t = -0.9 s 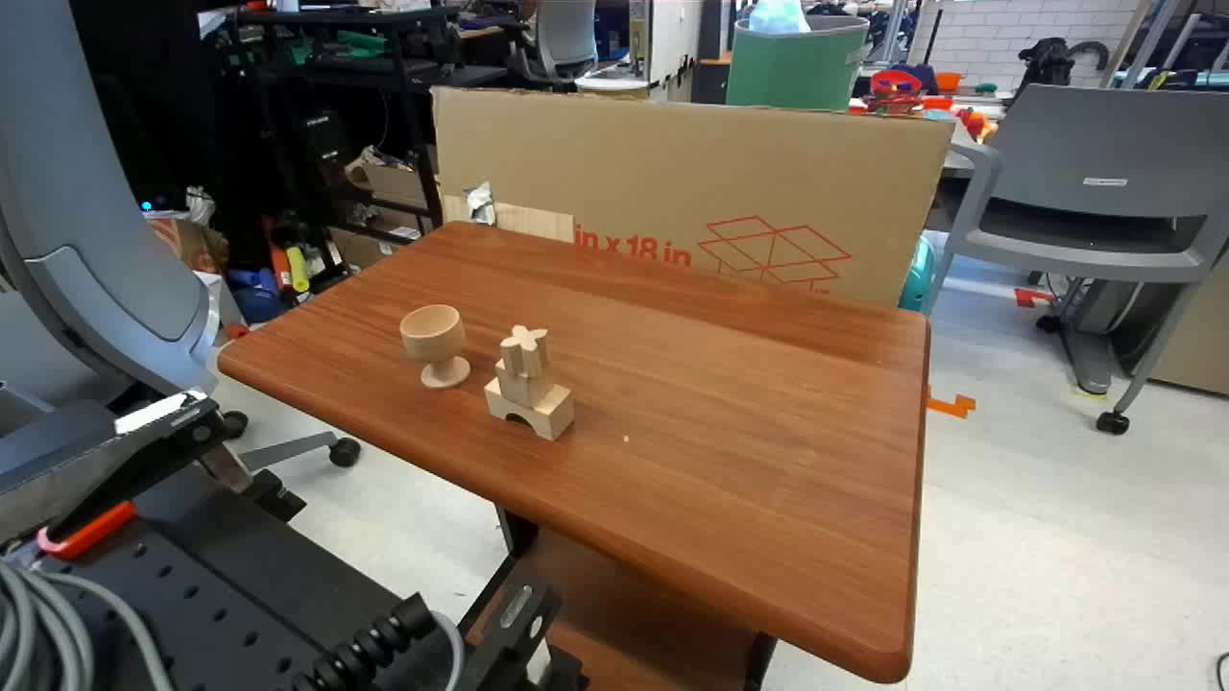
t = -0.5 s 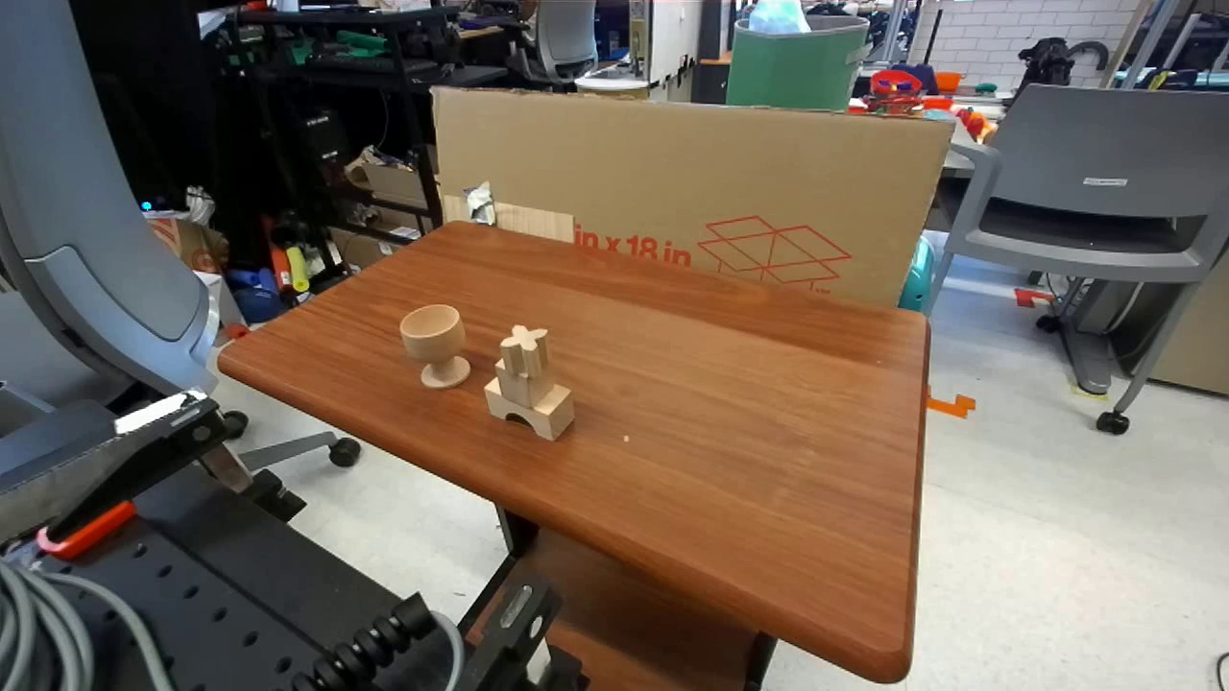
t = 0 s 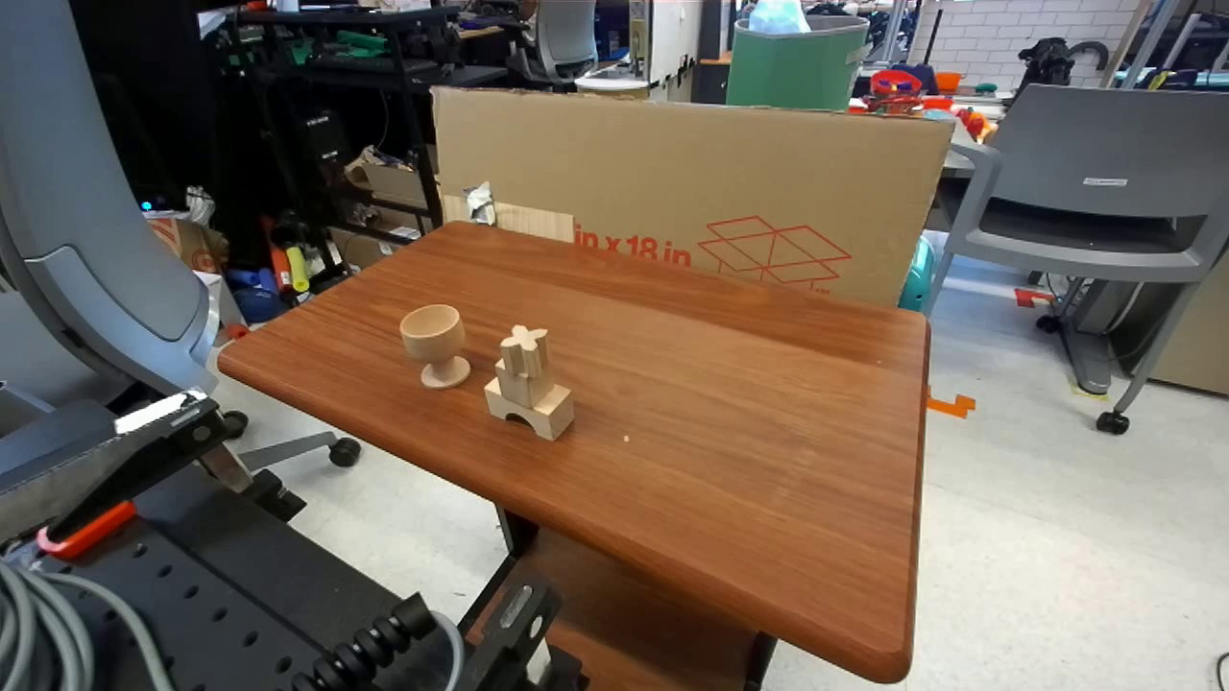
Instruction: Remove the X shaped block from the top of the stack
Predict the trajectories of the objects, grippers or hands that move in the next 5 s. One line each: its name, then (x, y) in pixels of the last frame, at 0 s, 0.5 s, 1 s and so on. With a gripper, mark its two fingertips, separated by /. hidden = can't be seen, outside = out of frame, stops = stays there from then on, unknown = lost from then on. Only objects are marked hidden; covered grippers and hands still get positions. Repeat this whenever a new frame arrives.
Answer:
wooden X-shaped block: (524, 351) (524, 351) (524, 351) (524, 351) (524, 351) (524, 351) (524, 351) (524, 351) (526, 345) (629, 278) (698, 254)
gripper: outside outside outside outside (557, 230)/(424, 206) (568, 309)/(441, 293) (568, 328)/(451, 314) (542, 343)/(494, 337) (546, 339)/(512, 334) (646, 281)/(607, 274) (746, 244)/(709, 236)

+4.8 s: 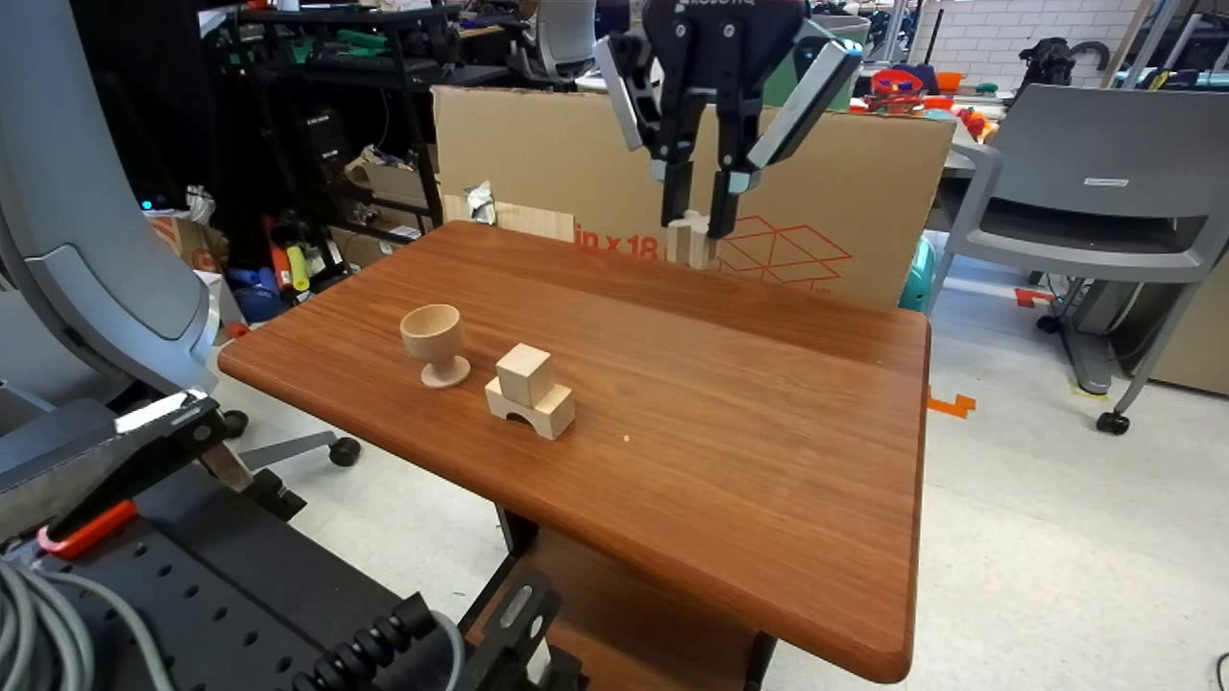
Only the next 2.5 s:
wooden X-shaped block: (691, 238) (709, 277) (726, 317) (735, 339) stops
gripper: (717, 237)/(678, 229) (764, 275)/(731, 266) (765, 321)/(736, 312) (755, 340)/(724, 330) (802, 255)/(714, 238) (816, 176)/(683, 160)

